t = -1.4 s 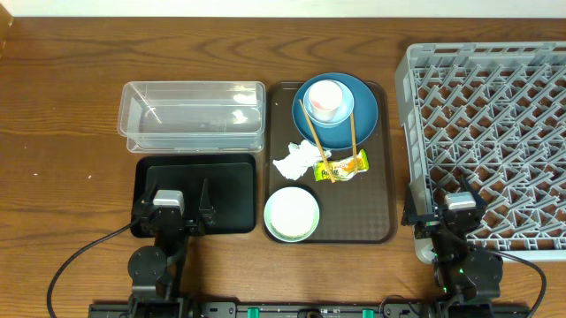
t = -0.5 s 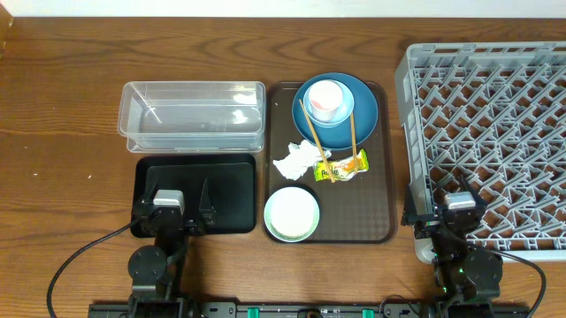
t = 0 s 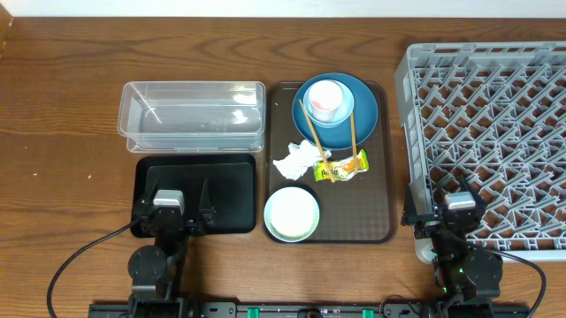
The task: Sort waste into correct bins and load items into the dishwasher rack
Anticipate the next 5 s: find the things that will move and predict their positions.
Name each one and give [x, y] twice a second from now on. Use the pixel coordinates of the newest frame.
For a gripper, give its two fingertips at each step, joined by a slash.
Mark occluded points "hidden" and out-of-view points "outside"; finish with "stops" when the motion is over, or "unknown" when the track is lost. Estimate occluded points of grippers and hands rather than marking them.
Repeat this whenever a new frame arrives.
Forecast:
left gripper: [156, 181]/[206, 179] [156, 181]/[206, 179] [156, 181]/[206, 179] [156, 181]/[206, 179] [156, 181]/[206, 179] [172, 184]/[226, 193] [182, 181]/[220, 202] [193, 178]/[214, 212] [213, 178]/[226, 218] [244, 182]/[264, 220] [276, 186]/[302, 222]

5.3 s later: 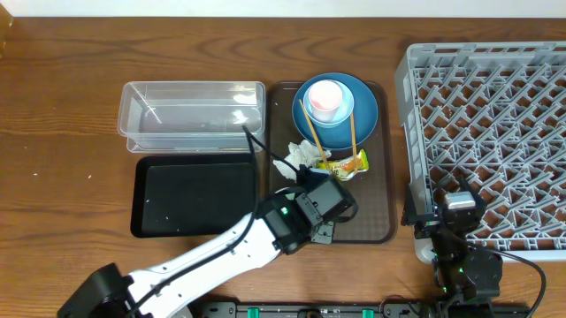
mint green bowl: [292, 214] [292, 214] [292, 214] [292, 214] [292, 214] [292, 214] [291, 214] [289, 214] [276, 211] [245, 203] [214, 195]
white rice: hidden hidden [292, 212] [292, 212] [292, 212] [292, 212] [291, 212] [289, 212] [276, 210] [244, 203] [213, 197]
left gripper: [295, 188]/[325, 223] [297, 192]/[327, 223] [299, 195]/[328, 224] [299, 198]/[327, 224] [299, 200]/[326, 224] [303, 204]/[322, 221] [308, 208]/[318, 217] [310, 210]/[316, 216] [296, 205]/[302, 211] [263, 193]/[269, 198] [229, 181]/[235, 185]

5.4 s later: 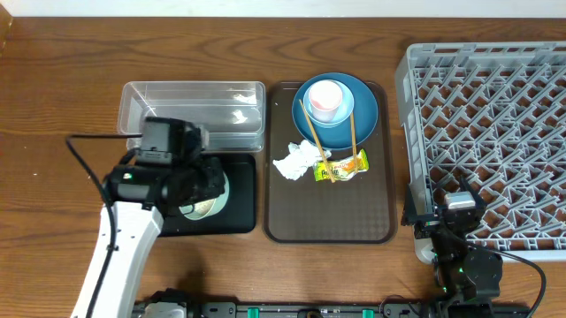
mint green bowl: [203, 192] [198, 192] [203, 187] [203, 184] [200, 182] [197, 179] [194, 176] [196, 177] [198, 179] stops
white rice: [201, 195] [192, 195] [195, 194] [192, 196] [184, 203] stops
left gripper: [216, 178]/[222, 182] [205, 178]/[210, 181] [207, 173]/[211, 176] [202, 170]/[205, 173] [198, 169]/[201, 172] [193, 166]/[196, 169] [187, 163]/[190, 166] [189, 164]/[191, 168] [190, 166]/[193, 169] stops

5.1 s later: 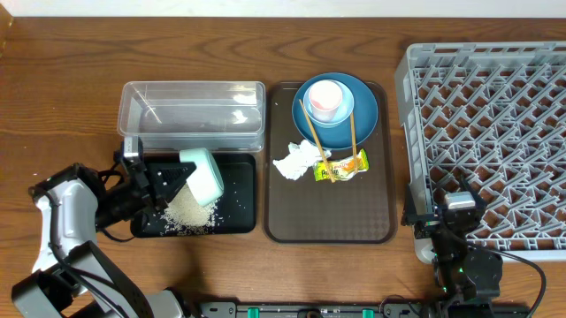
mint green bowl: [203, 177] [210, 181] [239, 190] [246, 191] [225, 169] [232, 179] [247, 192] [256, 199] [265, 204] [270, 206] [275, 206]
left gripper: [194, 164]/[196, 168] [201, 167]/[203, 170] [233, 177]/[234, 181] [240, 178]/[241, 183] [227, 157]/[230, 161] [246, 169]/[250, 173] [263, 179]/[268, 184] [274, 187]/[280, 191] [283, 192]/[289, 197] [289, 194]/[296, 199] [294, 195]/[301, 200]

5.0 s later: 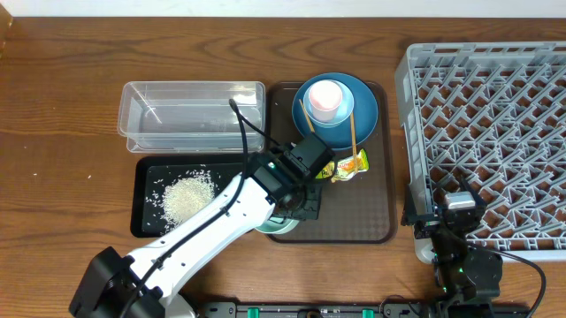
mint green bowl: [275, 206] [287, 211] [294, 213] [302, 216] stops
left gripper: [294, 195]/[301, 200] [304, 199]/[314, 207] [308, 199]/[324, 212] [311, 199]/[333, 218] [243, 183]/[268, 201] [199, 171]/[225, 187] [204, 167]/[231, 182] [208, 164]/[236, 179] stops
right gripper: [409, 185]/[463, 177] [409, 185]/[463, 177] [409, 185]/[463, 177] [409, 185]/[463, 177] [409, 185]/[463, 177] [409, 185]/[463, 177] [403, 187]/[459, 172] [394, 164]/[449, 137] [378, 153]/[428, 121] [358, 161]/[399, 131] [338, 168]/[370, 141]

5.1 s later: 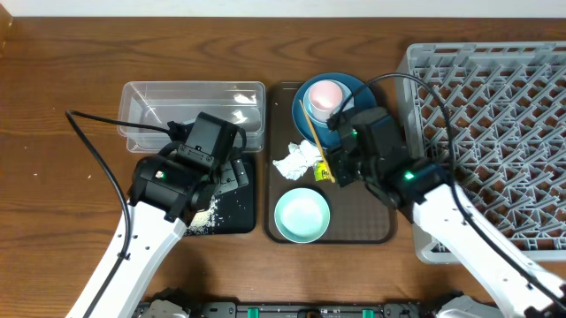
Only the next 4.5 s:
wooden chopstick: [317, 141] [317, 141] [303, 155] [291, 166] [287, 170] stops
right gripper: [334, 170]/[364, 143] [325, 170]/[352, 146] [322, 173]/[346, 149] [320, 175]/[343, 150] [315, 179]/[333, 151] [306, 181]/[319, 153] [298, 182]/[309, 155] [296, 182]/[306, 155] [296, 179]/[304, 159] [298, 174]/[302, 166]

